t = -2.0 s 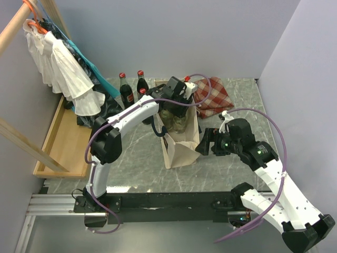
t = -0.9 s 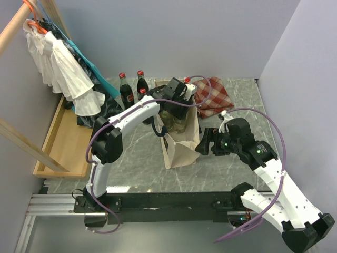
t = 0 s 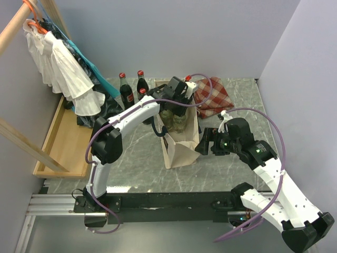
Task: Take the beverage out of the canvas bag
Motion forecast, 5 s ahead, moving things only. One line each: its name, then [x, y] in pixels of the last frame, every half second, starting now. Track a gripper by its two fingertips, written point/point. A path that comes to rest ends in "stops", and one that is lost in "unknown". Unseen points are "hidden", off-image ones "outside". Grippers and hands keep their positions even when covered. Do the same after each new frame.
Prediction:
clear glass bottle: [180, 121] [178, 122] [178, 122] [179, 115] [180, 110] [180, 108] [180, 106] [180, 103] [179, 101] [173, 96] [160, 88]
robot's left gripper: [180, 112]/[184, 115] [179, 113]/[183, 116] [179, 112]/[183, 114] [180, 105]/[184, 108] [179, 98]/[184, 101] [180, 97]/[184, 100] [181, 94]/[185, 97] [181, 92]/[185, 95] [180, 88]/[184, 91] [174, 83]/[179, 86] [160, 72]/[166, 75]

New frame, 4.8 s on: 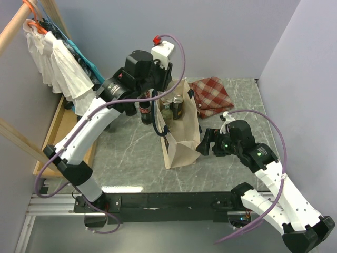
clear glass bottle: [166, 90] [149, 84] [126, 87] [124, 97] [127, 100] [130, 104] [131, 106] [133, 109] stops
robot's left gripper: [166, 75]/[171, 78] [148, 67]/[155, 70] [123, 67]/[130, 68] [120, 81]/[126, 82] [123, 85]/[129, 85] [125, 89]/[130, 89] [127, 93]/[132, 93] [128, 95]/[133, 95] [129, 97]/[134, 97] stops

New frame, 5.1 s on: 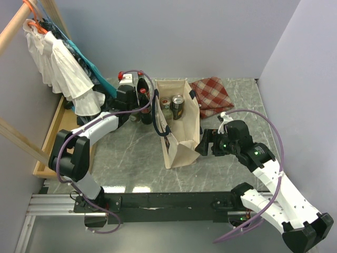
robot's left gripper: [130, 99]/[135, 99] [129, 98]/[136, 98] [128, 96]/[137, 95] [123, 86]/[135, 84] [134, 63]/[148, 64] [166, 79]/[178, 84] [168, 88]/[178, 93] [166, 100]/[176, 104] [164, 107]/[174, 112] [164, 110]/[173, 114] [166, 106]/[174, 110]
robot's right gripper: [196, 149]/[211, 148] [196, 149]/[212, 148] [196, 149]/[212, 148] [196, 149]/[211, 148] [194, 152]/[208, 150] [192, 163]/[206, 158] [195, 160]/[210, 156] [202, 154]/[218, 151] [213, 143]/[232, 145] [223, 139]/[242, 142] [227, 137]/[246, 141]

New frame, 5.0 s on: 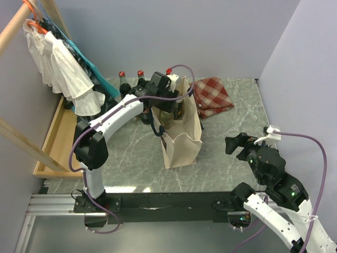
clear glass bottle: [166, 116] [166, 116] [166, 116] [166, 116] [166, 116] [165, 115] [165, 113] [165, 111] [166, 109] [166, 107] [166, 103]
robot's left gripper: [166, 106]/[174, 110] [165, 106]/[174, 110] [164, 108]/[173, 112] [166, 109]/[170, 111] [165, 109]/[169, 111] [165, 107]/[169, 109] [164, 107]/[169, 109] [165, 104]/[170, 106] [165, 100]/[169, 102] [165, 99]/[170, 102] [163, 90]/[168, 92]

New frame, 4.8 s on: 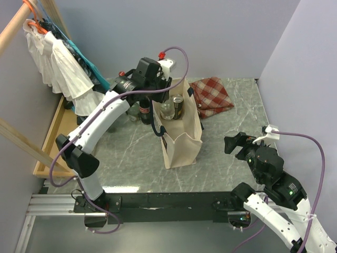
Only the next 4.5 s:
clear glass bottle: [166, 106] [165, 95] [165, 91] [155, 84] [144, 88] [138, 102] [140, 114] [141, 116] stops
robot's left gripper: [164, 96]/[169, 98] [162, 85]/[167, 87] [161, 80]/[167, 82] [151, 70]/[157, 73] [138, 69]/[145, 71] [133, 86]/[139, 88] [136, 102]/[142, 104] [138, 103]/[144, 104] [142, 107]/[147, 109] [141, 107]/[147, 107]

